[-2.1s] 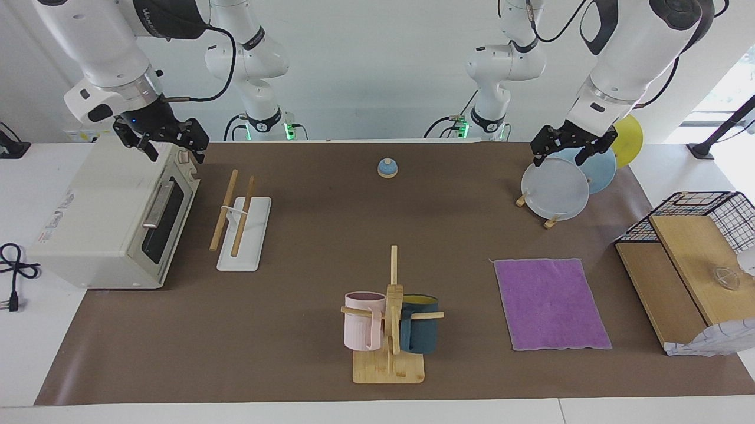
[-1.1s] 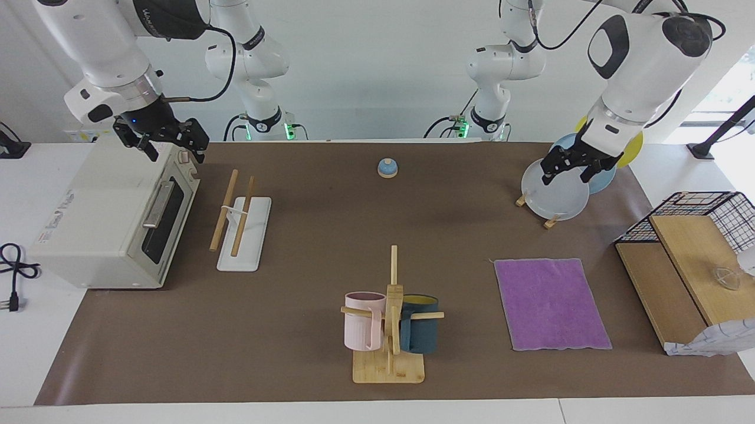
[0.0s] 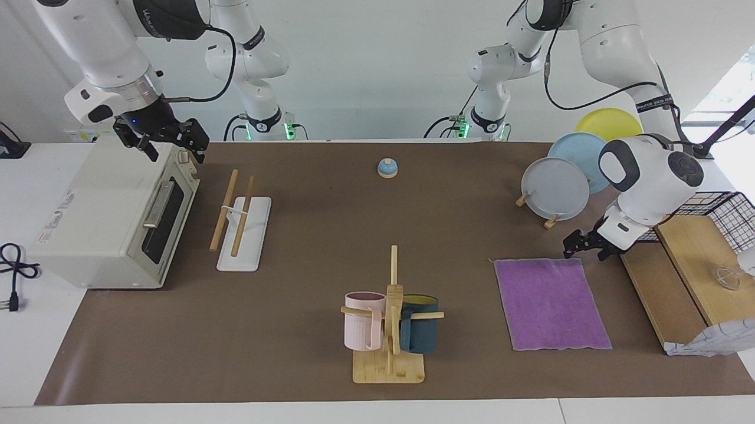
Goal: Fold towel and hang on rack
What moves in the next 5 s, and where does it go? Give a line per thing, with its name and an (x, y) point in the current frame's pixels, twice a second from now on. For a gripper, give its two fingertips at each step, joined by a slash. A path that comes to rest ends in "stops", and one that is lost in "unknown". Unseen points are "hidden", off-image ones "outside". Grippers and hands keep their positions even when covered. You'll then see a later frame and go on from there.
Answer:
purple and grey towel: (551, 304) (551, 304) (551, 304) (551, 304) (551, 304) (551, 304) (551, 304) (546, 304) (532, 303) (524, 298) (519, 297)
robot's left gripper: (569, 257)/(601, 258) (565, 265)/(595, 265) (566, 264)/(592, 264) (567, 266)/(586, 267) (572, 267)/(581, 267) (575, 268)/(575, 268) (574, 269)/(575, 269) (568, 268)/(568, 268) (524, 261)/(524, 261) (501, 257)/(502, 257) (501, 249)/(519, 255)

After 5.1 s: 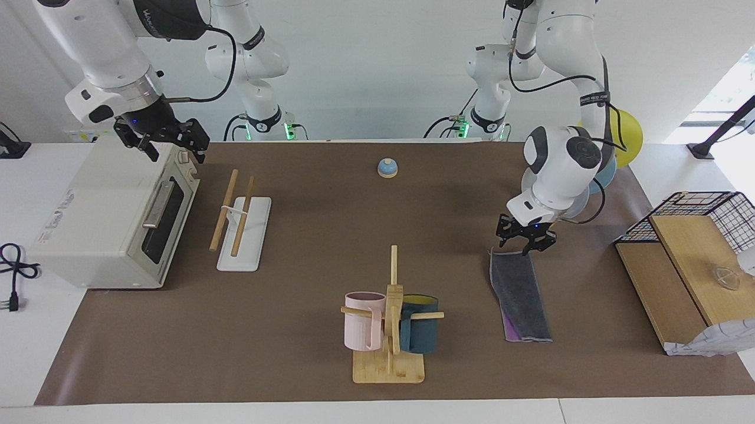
purple and grey towel: (519, 297) (519, 296) (518, 296) (518, 296) (518, 296) (518, 296) (522, 288) (513, 263) (456, 221) (395, 187) (358, 177)
robot's left gripper: (503, 248)/(523, 255) (523, 246)/(556, 255) (516, 265)/(545, 272) (518, 269)/(540, 274) (519, 272)/(538, 276) (527, 276)/(528, 276) (527, 271)/(527, 271) (518, 246)/(518, 246) (471, 204)/(472, 203) (408, 171)/(407, 170) (358, 156)/(358, 155)
robot's right gripper: (157, 158)/(200, 160) (157, 158)/(200, 160) (157, 158)/(200, 160) (157, 158)/(200, 160) (157, 158)/(200, 160) (157, 158)/(200, 160) (157, 158)/(200, 160) (159, 155)/(202, 157) (185, 158)/(223, 156) (247, 155)/(264, 163) (317, 140)/(328, 158)

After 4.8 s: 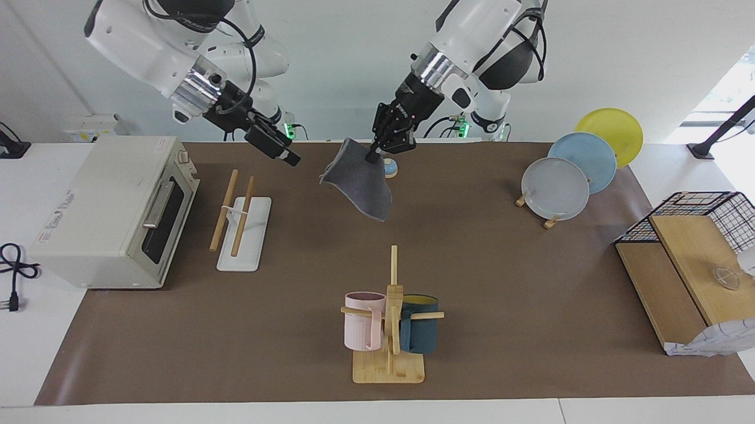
purple and grey towel: (360, 179) (356, 175) (354, 172) (356, 172) (360, 172) (358, 175) (355, 177) (337, 191) (300, 202) (276, 204) (258, 209)
robot's left gripper: (372, 162)/(371, 161) (358, 155)/(358, 154) (359, 155)/(358, 154) (359, 154)/(358, 153) (359, 154)/(359, 153) (355, 152)/(355, 151) (365, 161)/(356, 144) (404, 180)/(394, 155) (490, 202)/(490, 182) (541, 197)/(563, 186) (555, 168)/(593, 164)
robot's right gripper: (289, 146)/(297, 162) (324, 139)/(335, 157) (330, 144)/(335, 163) (347, 144)/(353, 166) (351, 159)/(352, 165) (351, 163)/(351, 163) (351, 162)/(351, 162) (329, 173)/(330, 173) (294, 185)/(295, 185) (273, 189)/(274, 189) (243, 195)/(244, 195)

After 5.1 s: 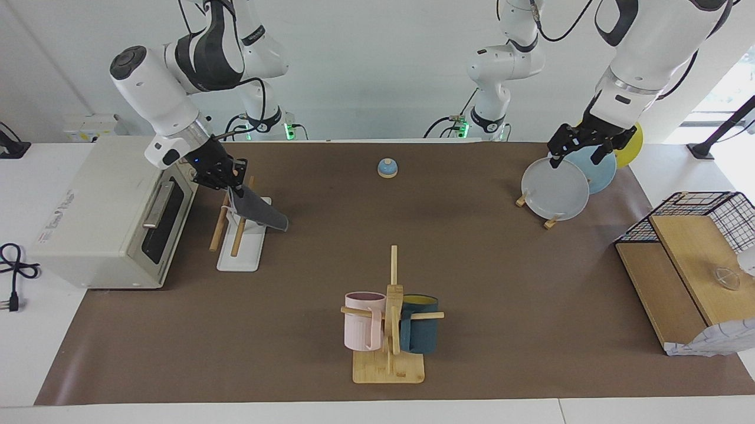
purple and grey towel: (256, 210) (252, 213) (240, 214) (235, 214) (236, 215) (243, 219) stops
robot's right gripper: (241, 196)/(241, 195) (235, 198)/(236, 197) (210, 200)/(211, 200) (202, 202)/(203, 202) (202, 202)/(207, 201) (183, 197)/(216, 188) (166, 176)/(207, 168) (137, 147)/(182, 144) (134, 140)/(180, 139) (131, 139)/(175, 139) (128, 137)/(172, 139)

